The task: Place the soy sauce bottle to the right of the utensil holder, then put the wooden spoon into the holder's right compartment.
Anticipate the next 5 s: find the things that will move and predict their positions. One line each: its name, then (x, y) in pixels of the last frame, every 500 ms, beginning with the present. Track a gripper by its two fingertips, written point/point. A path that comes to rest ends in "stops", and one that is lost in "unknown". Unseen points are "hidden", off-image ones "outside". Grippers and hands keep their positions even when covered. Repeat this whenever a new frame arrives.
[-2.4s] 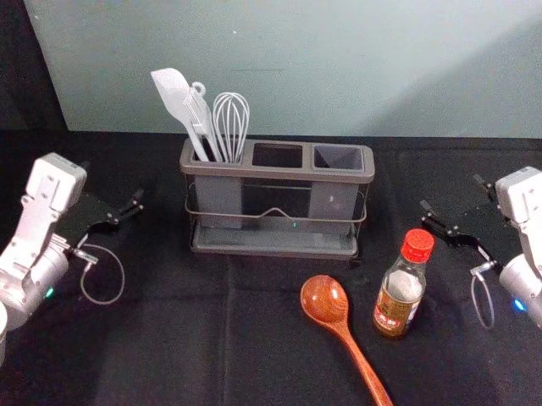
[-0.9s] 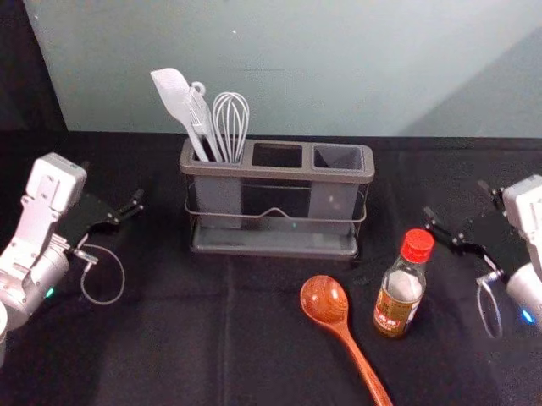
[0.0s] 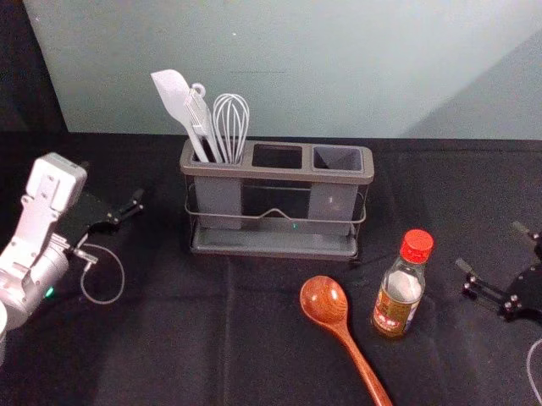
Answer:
soy sauce bottle with red cap: (402, 286) (402, 286) (402, 286) (402, 286) (402, 285) (408, 280) (427, 252) (424, 228) (407, 209) (396, 206) (392, 206)
robot's right gripper: (458, 267)/(511, 230) (429, 282)/(470, 240) (395, 265)/(435, 225) (381, 269)/(421, 229) (391, 260)/(419, 234) (404, 251)/(420, 236) (430, 219)/(447, 206) (428, 195)/(445, 182) (405, 174)/(422, 163) (394, 171)/(411, 161) (391, 171)/(410, 160)

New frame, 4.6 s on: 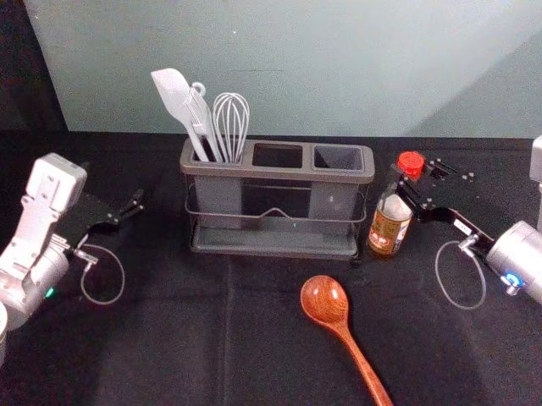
robot's right gripper: (393, 171)/(410, 161) (392, 168)/(415, 154) (418, 146)/(468, 115) (365, 236)/(407, 192) (325, 327)/(360, 280) (324, 326)/(359, 278) (320, 328)/(356, 280) (325, 324)/(370, 287) (318, 318)/(364, 289) (304, 319)/(349, 290) (299, 318)/(343, 289)

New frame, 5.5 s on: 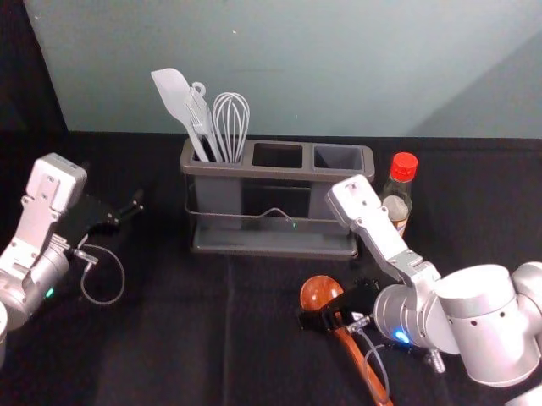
wooden spoon: (345, 336) (354, 329) (364, 322) (373, 303) (382, 277) (390, 250) (388, 242) (375, 192) (346, 115) (335, 73) (335, 73)
robot's right gripper: (300, 317)/(344, 289) (301, 317)/(341, 291) (309, 299)/(347, 274) (328, 269)/(366, 236) (344, 230)/(388, 192) (351, 221)/(397, 184) (350, 222)/(396, 185) (339, 162)/(385, 125) (306, 82)/(349, 45) (299, 38)/(343, 3) (301, 30)/outside

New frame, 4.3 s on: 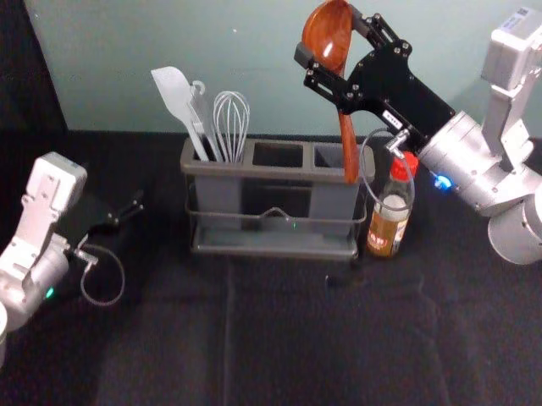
wooden spoon: (335, 82) (335, 59) (334, 93) (334, 128) (339, 150) (351, 157) stops
robot's right gripper: (298, 55)/(342, 19) (300, 30)/outside (301, 53)/(345, 21) (304, 97)/(346, 67) (313, 115)/(358, 85) (327, 85)/(381, 51) (344, 66)/(404, 29) (409, 64)/(475, 30) (472, 92)/(536, 73) (451, 170)/(505, 152) (449, 177)/(502, 159)

